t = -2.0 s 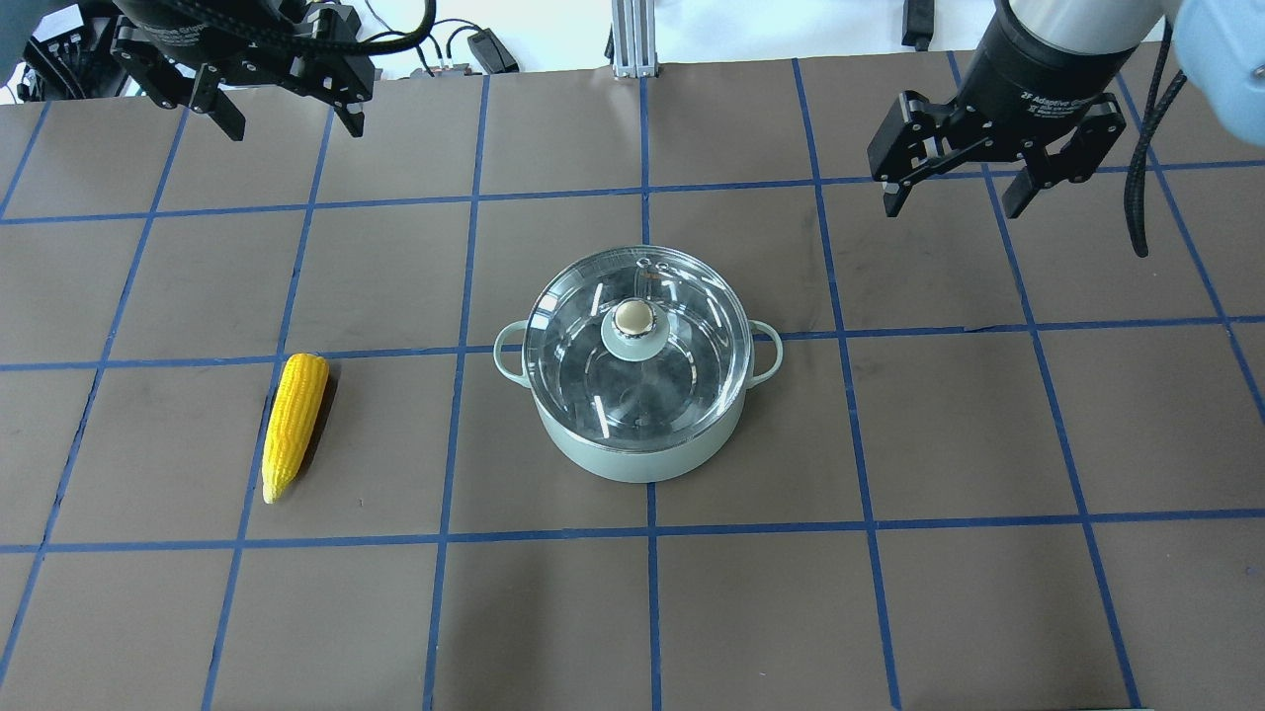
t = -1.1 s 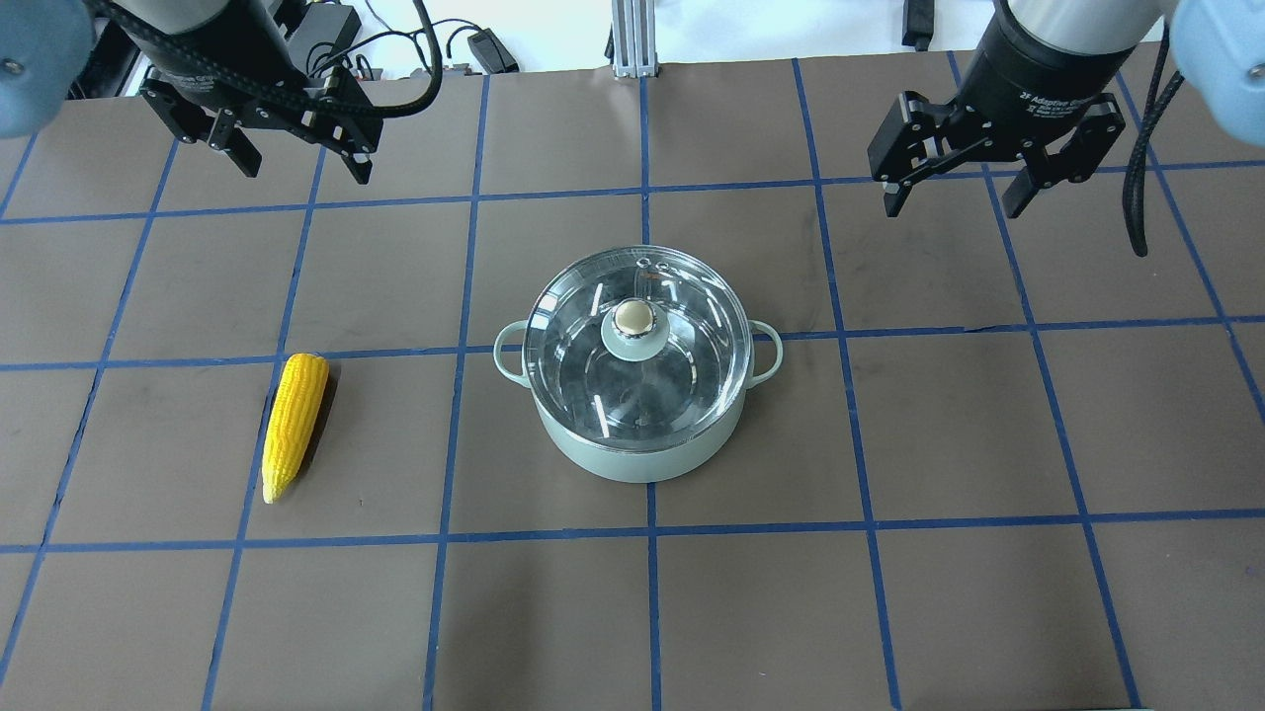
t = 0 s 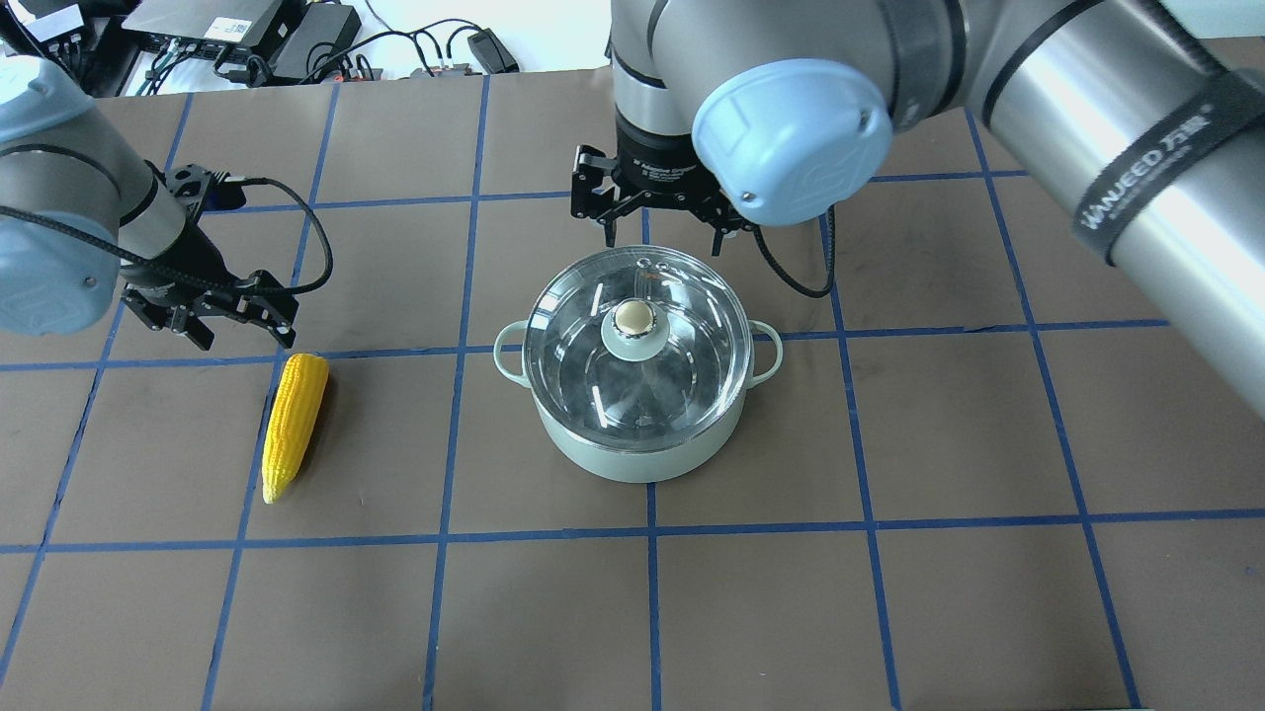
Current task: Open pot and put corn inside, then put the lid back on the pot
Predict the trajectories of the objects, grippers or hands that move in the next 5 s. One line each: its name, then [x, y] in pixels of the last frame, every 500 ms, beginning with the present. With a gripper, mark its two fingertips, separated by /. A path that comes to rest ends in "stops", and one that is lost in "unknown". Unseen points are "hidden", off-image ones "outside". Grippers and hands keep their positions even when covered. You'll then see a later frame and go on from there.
yellow corn cob: [294, 425] [294, 425] [294, 425] [294, 425] [292, 424] [282, 412] [269, 360] [382, 307] [499, 295] [605, 330] [638, 345]
glass pot lid with knob: [636, 348] [636, 348] [636, 348] [636, 348] [640, 347] [637, 341] [662, 301] [851, 275] [966, 263] [980, 267] [987, 268]
robot's left gripper: [215, 339]/[291, 338] [223, 374]/[294, 367] [249, 388]/[315, 384] [269, 407]/[330, 405] [287, 409]/[319, 408] [285, 399]/[309, 399] [252, 344]/[277, 344] [327, 268]/[355, 267] [503, 272]/[534, 272] [600, 302]/[631, 301] [631, 318]/[660, 318]
robot's right gripper: [625, 241]/[721, 250] [613, 304]/[700, 311] [605, 316]/[690, 328] [600, 318]/[679, 328] [624, 328]/[668, 333] [621, 321]/[665, 326] [630, 273]/[679, 280] [841, 228]/[898, 230] [961, 234]/[1021, 230] [966, 235]/[1027, 231] [974, 236]/[1035, 231]

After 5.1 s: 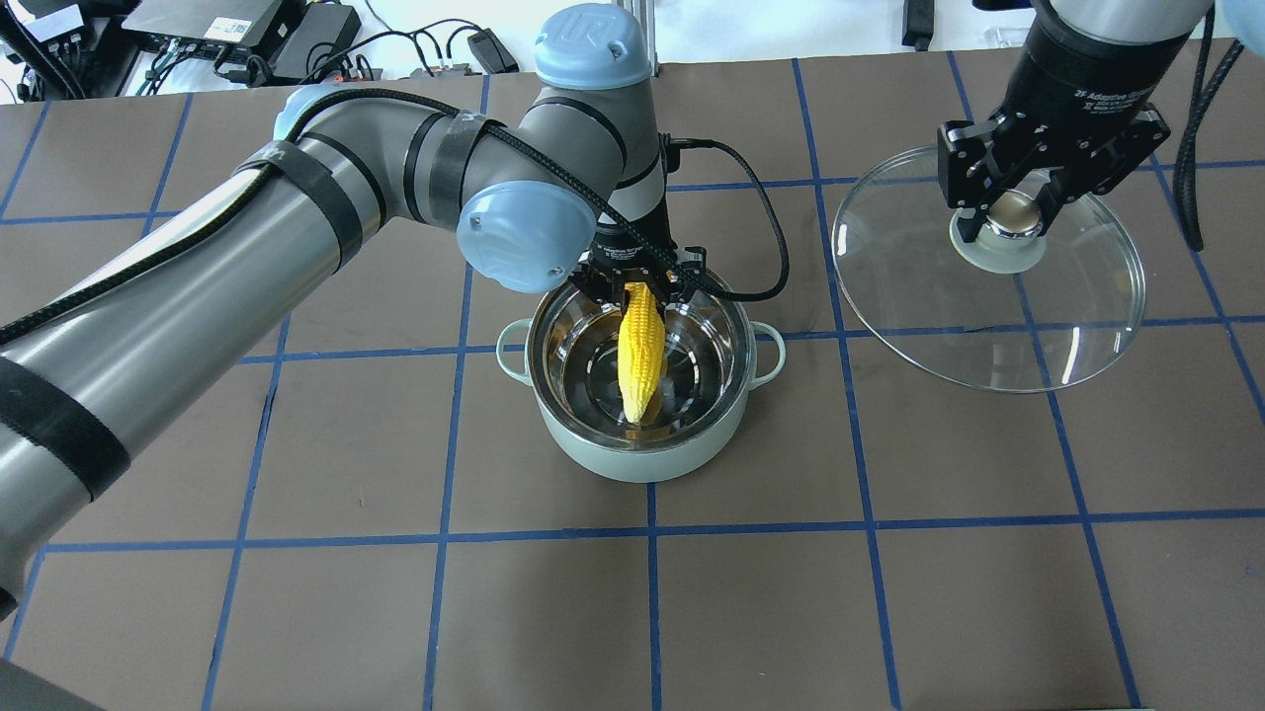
glass pot lid with knob: [988, 269] [988, 269] [988, 269] [987, 268] [910, 269] [729, 288] [643, 325] [643, 338] stops
robot's left gripper: [631, 319]/[660, 319] [632, 318]/[664, 317] [609, 311]/[687, 309] [600, 286]/[681, 287] [450, 201]/[536, 202] [256, 111]/[363, 121] [220, 89]/[335, 104] [221, 89]/[335, 104] [245, 88]/[354, 101] [275, 99]/[378, 109] [293, 134]/[394, 141]
robot's right gripper: [974, 237]/[1035, 232] [974, 237]/[1035, 232] [974, 237]/[1035, 232] [973, 237]/[1034, 232] [936, 230]/[995, 228] [672, 264]/[722, 262] [622, 304]/[669, 302] [626, 322]/[671, 320] [625, 325]/[670, 324] [612, 325]/[656, 324] [615, 325]/[659, 324]

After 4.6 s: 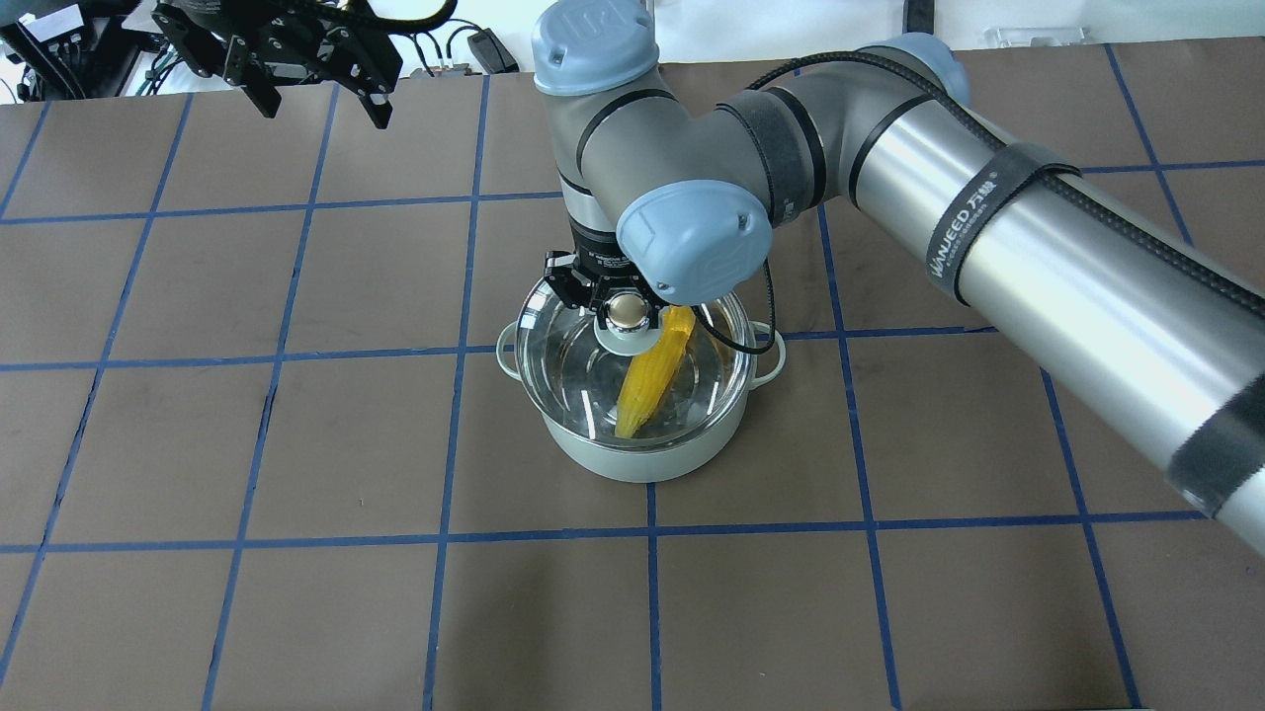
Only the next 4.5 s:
robot's left gripper: [280, 110]/[383, 120] [295, 138]/[395, 144] [294, 137]/[394, 144] [299, 145]/[398, 152] [297, 133]/[397, 140] [303, 141]/[401, 148] [300, 133]/[399, 139] [305, 139]/[403, 145] [328, 149]/[420, 154] [333, 131]/[426, 136]
robot's right gripper: [612, 325]/[656, 324] [615, 325]/[660, 324] [626, 327]/[670, 325] [625, 325]/[670, 323] [623, 322]/[668, 320] [622, 322]/[672, 319] [636, 281]/[729, 279] [795, 239]/[910, 235] [943, 231]/[1061, 213] [957, 228]/[1076, 208]

